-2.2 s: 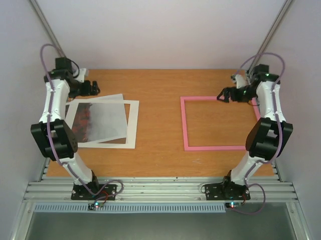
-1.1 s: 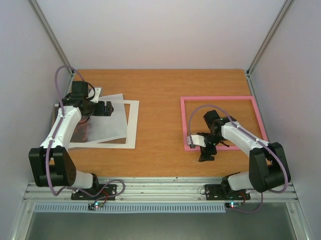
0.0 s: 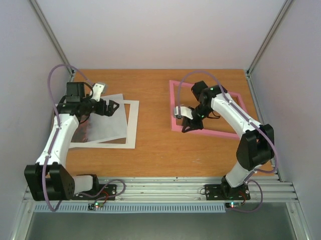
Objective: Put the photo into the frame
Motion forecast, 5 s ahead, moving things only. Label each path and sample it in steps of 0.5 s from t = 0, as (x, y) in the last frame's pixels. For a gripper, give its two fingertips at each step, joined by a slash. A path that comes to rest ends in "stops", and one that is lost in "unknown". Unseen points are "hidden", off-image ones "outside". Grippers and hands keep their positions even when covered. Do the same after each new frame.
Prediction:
pink picture frame: (209, 109) (197, 109) (187, 109) (179, 112) (178, 113) (180, 112) (179, 106) (179, 101) (180, 83) (178, 96) (177, 108)
robot's left gripper: (105, 101)/(120, 106) (131, 99)/(134, 121) (150, 105)/(147, 125) (147, 107)/(144, 124) (147, 115)/(145, 119) (148, 110)/(147, 114) (150, 104)/(150, 108) (149, 93)/(150, 105) (122, 58)/(140, 73) (101, 68)/(120, 71) (102, 80)/(120, 83)
robot's right gripper: (182, 131)/(182, 128) (177, 132)/(176, 129) (171, 132)/(169, 129) (168, 138)/(166, 135) (168, 143)/(166, 139) (188, 133)/(187, 117) (194, 120)/(197, 104) (195, 105)/(195, 100) (191, 82)/(193, 78) (193, 84)/(195, 84) (200, 94)/(201, 96)

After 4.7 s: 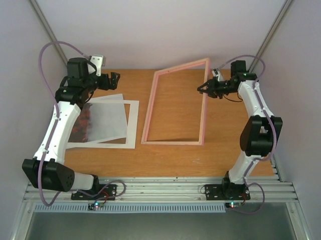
pink picture frame: (177, 104) (176, 111) (176, 114) (176, 120) (177, 124) stops
robot's left gripper: (101, 72)/(120, 76) (104, 88)/(121, 91) (107, 95)/(123, 100) (106, 98)/(123, 103) (101, 106)/(118, 112) (80, 118)/(98, 119) (77, 125)/(93, 126) (65, 123)/(82, 122) (54, 133)/(71, 129) (58, 134)/(75, 131) (65, 132)/(81, 132)
robot's right gripper: (198, 89)/(200, 91) (198, 98)/(199, 99) (198, 103)/(199, 104) (198, 111)/(198, 112) (201, 114)/(205, 118) (204, 103)/(212, 106) (170, 108)/(177, 108) (139, 111)/(148, 111) (128, 119)/(138, 119) (125, 121)/(135, 121) (125, 121)/(133, 121)

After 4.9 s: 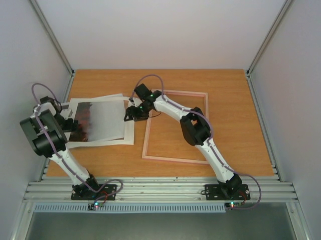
clear plastic sheet: (96, 121) (98, 120) (99, 120) (102, 118) (112, 108) (127, 108) (133, 110) (130, 106) (137, 92) (140, 79) (143, 71)
robot's left gripper: (64, 132)/(80, 132) (70, 131)/(85, 132) (70, 131)/(85, 132) (74, 124)/(90, 124) (72, 89)/(87, 95) (98, 89)/(106, 103) (107, 101)/(110, 112) (111, 102)/(112, 106) (115, 91)/(115, 91) (117, 75)/(117, 75) (120, 75)/(120, 75)
robot's right gripper: (125, 121)/(134, 121) (126, 122)/(131, 122) (125, 120)/(128, 121) (127, 117)/(127, 117) (134, 107)/(134, 107) (154, 112)/(154, 112) (161, 109)/(161, 109) (164, 104)/(164, 104) (190, 91)/(198, 77) (189, 87)/(194, 79) (182, 74)/(182, 68)

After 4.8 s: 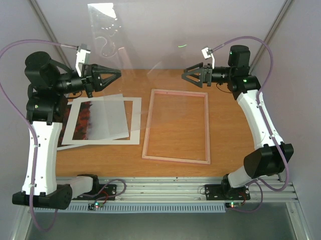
clear plastic sheet: (141, 70) (146, 72) (152, 91) (158, 112) (164, 117) (168, 122) (170, 122) (171, 123) (172, 123) (174, 124) (175, 125)
robot's left gripper: (120, 74)/(120, 74) (121, 74)/(121, 74) (126, 81)/(128, 81) (128, 96)/(135, 95) (126, 107)/(133, 107) (131, 110)/(136, 110) (137, 111)/(143, 110) (143, 111)/(146, 111) (146, 111)/(146, 111) stops
robot's right gripper: (183, 77)/(184, 71) (179, 72)/(179, 72) (178, 88)/(178, 88) (177, 106)/(177, 106) (182, 115)/(182, 115) (186, 116)/(186, 116) (188, 117)/(188, 117) (189, 117)/(189, 117) (188, 116)/(191, 118) (193, 116)/(194, 117) (194, 119)/(194, 119)

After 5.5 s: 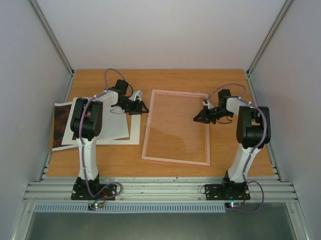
robot's right gripper: (194, 120)/(194, 120) (196, 120)/(196, 120) (197, 121)/(197, 121) (198, 120)/(198, 120) (199, 120)/(199, 120) (200, 121)/(200, 121) stops

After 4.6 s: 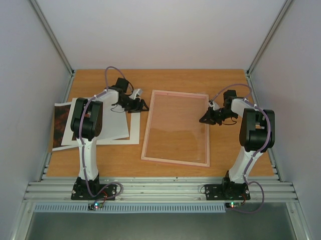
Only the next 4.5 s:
pink picture frame: (178, 127) (177, 127) (177, 127) (177, 127) (177, 127) (175, 124) (174, 123) stops
clear plastic sheet: (178, 127) (177, 127) (177, 127) (177, 127) (177, 127) (175, 124) (174, 123) stops
robot's right gripper: (200, 121)/(200, 121) (198, 119)/(203, 122) (200, 117)/(208, 120) (205, 117)/(211, 119) (207, 120)/(210, 121) (205, 118)/(207, 119) (200, 114)/(207, 114) (198, 120)/(207, 117) (201, 131)/(210, 127) (200, 132)/(209, 127)

